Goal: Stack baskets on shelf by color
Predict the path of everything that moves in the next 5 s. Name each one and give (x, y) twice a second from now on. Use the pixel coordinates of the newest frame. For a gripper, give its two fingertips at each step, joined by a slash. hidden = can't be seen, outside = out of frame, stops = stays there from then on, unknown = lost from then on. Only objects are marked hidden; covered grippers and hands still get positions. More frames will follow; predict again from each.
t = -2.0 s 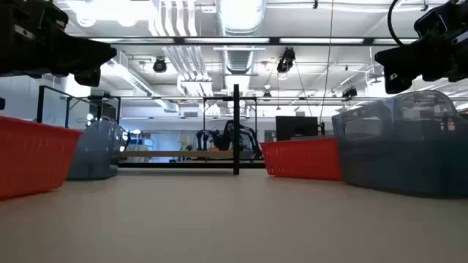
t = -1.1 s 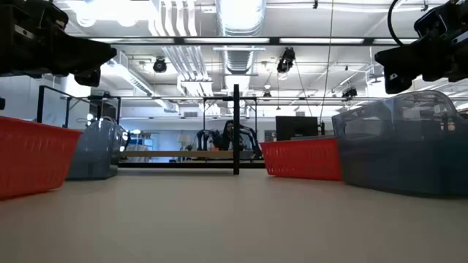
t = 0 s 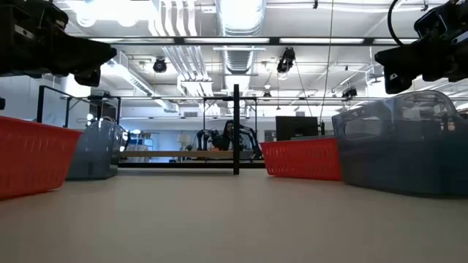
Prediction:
clear plastic bin: (62, 148) (62, 148) (62, 148) (62, 148) (62, 148) (62, 148) (67, 148) (110, 150) (152, 151) (169, 151) (156, 146)
robot's left gripper: (116, 64)/(112, 62) (116, 64)/(112, 62) (117, 54)/(112, 51) (118, 29)/(113, 24) (106, 96)/(100, 93) (55, 134)/(46, 130) (101, 171)/(101, 171) (220, 139)/(223, 132) (138, 108)/(107, 100) (93, 124)/(57, 125) (100, 131)/(99, 131)

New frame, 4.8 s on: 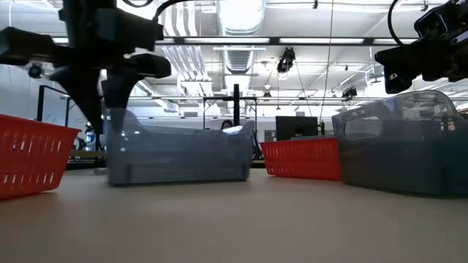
clear plastic bin: (179, 151) (139, 127) (169, 69) (189, 102) (205, 129) stops
red plastic basket: (24, 157) (24, 157) (23, 157) (23, 157) (23, 157) (23, 157) (23, 157) (23, 157) (23, 157) (23, 157) (22, 147)
robot's left gripper: (113, 132)/(101, 134) (109, 86)/(108, 86) (161, 39)/(161, 39) (196, 113)/(196, 113) (212, 116)/(212, 116) (210, 118)/(210, 118) (207, 108)/(205, 109) (180, 68)/(177, 66) (124, 40)/(106, 28) outside outside

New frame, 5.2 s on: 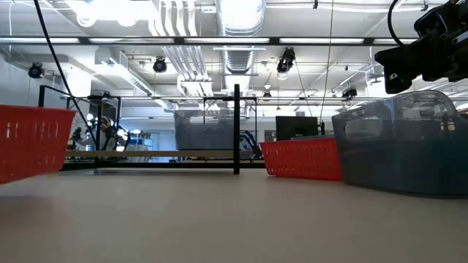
red plastic basket: (22, 143) (28, 157) (28, 156) (90, 105) (131, 111) (144, 132) (145, 137) stops
robot's left gripper: outside outside outside (58, 68)/(58, 68) (131, 114)/(131, 114) (138, 132)/(138, 132) (141, 123)/(136, 126) (109, 88)/(99, 83) outside outside outside

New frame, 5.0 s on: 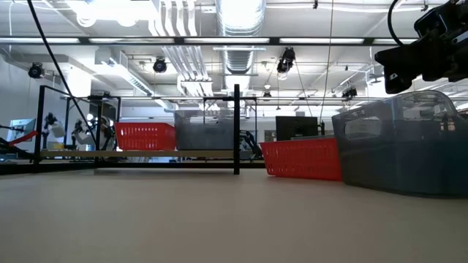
blue plastic basket: hidden hidden (60, 78) (102, 94) (86, 115) (84, 130) (84, 135) (84, 136) (87, 136) (90, 136) (93, 136)
robot's left gripper: outside outside (60, 59)/(60, 59) (95, 85)/(95, 85) (73, 113)/(73, 113) (73, 122)/(73, 122) (78, 128)/(76, 129) (85, 128)/(76, 130) (84, 129)/(78, 130) (83, 129)/(82, 130) (93, 131)/(92, 131)

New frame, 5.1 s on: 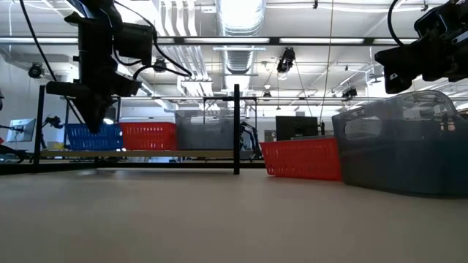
clear plastic bin: (408, 146) (408, 146) (408, 146) (408, 146) (408, 146) (408, 146) (395, 127) (362, 80) (316, 39) (214, 26) (200, 95)
red plastic basket: (313, 159) (313, 159) (313, 159) (313, 159) (313, 159) (313, 159) (308, 159) (295, 159) (285, 159) stops
robot's left gripper: (93, 131)/(93, 131) (94, 130)/(91, 131) (95, 127)/(89, 130) (107, 87)/(104, 88) (197, 28)/(188, 24) (323, 58)/(311, 66) (379, 123)/(371, 139) (357, 130)/(357, 130) (308, 7)/(308, 7) (219, 26)/(219, 26) (202, 90)/(202, 90)

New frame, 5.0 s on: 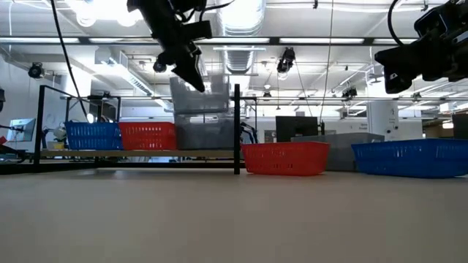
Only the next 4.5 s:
clear plastic bin: (200, 95) (202, 98) (204, 100) (203, 119) stops
robot's left gripper: (202, 90)/(202, 90) (205, 86)/(205, 86) (206, 88)/(206, 88) (211, 90)/(209, 89) (210, 50)/(208, 46) (214, 52)/(212, 46) (181, 52)/(182, 50) (175, 65)/(176, 63) (177, 69)/(178, 68) (174, 57)/(173, 54)
robot's right gripper: (380, 84)/(380, 84) (380, 84)/(380, 84) (380, 84)/(380, 84) (380, 84)/(380, 84) (380, 84)/(380, 84) (378, 84)/(378, 84) (365, 72)/(365, 72) (316, 113)/(316, 113) (319, 159)/(311, 156) (300, 153)/(299, 152)

